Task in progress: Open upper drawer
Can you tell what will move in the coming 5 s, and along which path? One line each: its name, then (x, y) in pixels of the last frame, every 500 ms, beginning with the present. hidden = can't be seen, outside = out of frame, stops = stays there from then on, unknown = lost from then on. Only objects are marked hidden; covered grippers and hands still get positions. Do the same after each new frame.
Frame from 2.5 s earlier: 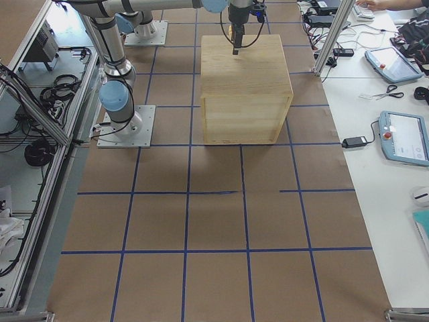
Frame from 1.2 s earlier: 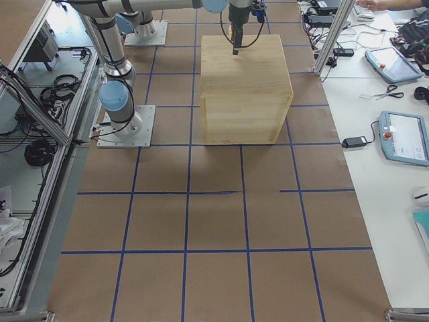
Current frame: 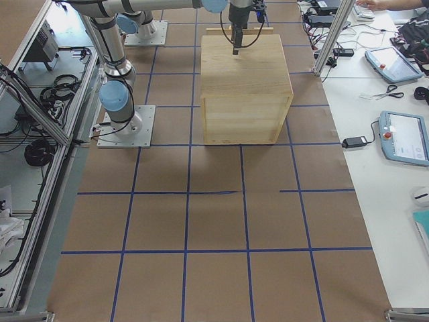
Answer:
wooden upper drawer: (241, 58) (241, 52) (240, 48) (240, 45) (240, 42) stops

